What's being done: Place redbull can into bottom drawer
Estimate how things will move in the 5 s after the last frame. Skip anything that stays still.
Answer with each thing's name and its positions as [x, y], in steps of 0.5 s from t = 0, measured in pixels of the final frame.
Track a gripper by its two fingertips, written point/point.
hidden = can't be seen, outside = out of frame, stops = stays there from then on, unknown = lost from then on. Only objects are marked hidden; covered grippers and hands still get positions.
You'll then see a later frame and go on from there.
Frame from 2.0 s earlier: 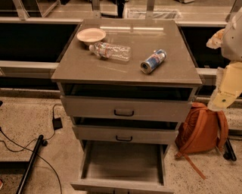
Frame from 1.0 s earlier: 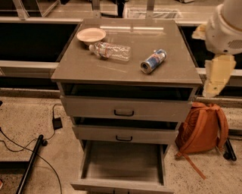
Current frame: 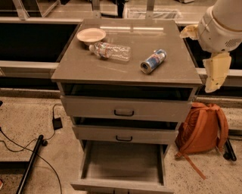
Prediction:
blue and silver Red Bull can: [154, 61] [154, 61] [154, 61] [154, 61] [154, 61] [154, 61] [154, 61] [156, 62] [168, 60] [183, 59] [189, 70]
white gripper with yellow fingers: [180, 36]/[206, 92] [176, 35]/[205, 88] [164, 31]/[201, 78] [146, 35]/[188, 71] [130, 45]/[174, 69] [132, 56]/[165, 71] [139, 67]/[154, 73] [142, 65]/[157, 73] [152, 57]/[166, 70] [166, 53]/[177, 67] [172, 61]/[180, 76]

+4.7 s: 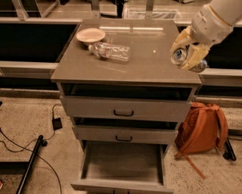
blue and silver Red Bull can: [189, 61] [190, 75] [191, 81] [189, 86] [189, 90] [192, 93] [191, 107] [189, 120] [186, 124] [179, 143] [177, 150]
white gripper with yellow fingers: [171, 53]/[181, 68] [172, 65]/[180, 80] [174, 71]/[179, 85] [175, 76]/[179, 88] [179, 81]/[181, 92] [183, 83]/[184, 95] [183, 95]/[183, 107] [183, 106]/[183, 119] [181, 110]/[180, 122] [175, 131]/[175, 143] [173, 138]/[173, 150]

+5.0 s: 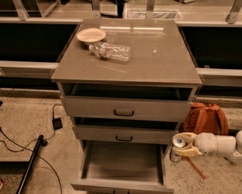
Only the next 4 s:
blue and silver Red Bull can: [177, 150] [170, 155] [167, 156] [163, 159] [153, 164] [147, 167] stops
white gripper with yellow fingers: [173, 138]/[173, 150] [168, 144]/[167, 156] [165, 147]/[164, 159] [161, 150]/[160, 161] [150, 156]/[149, 167] [145, 159]/[144, 170] stops

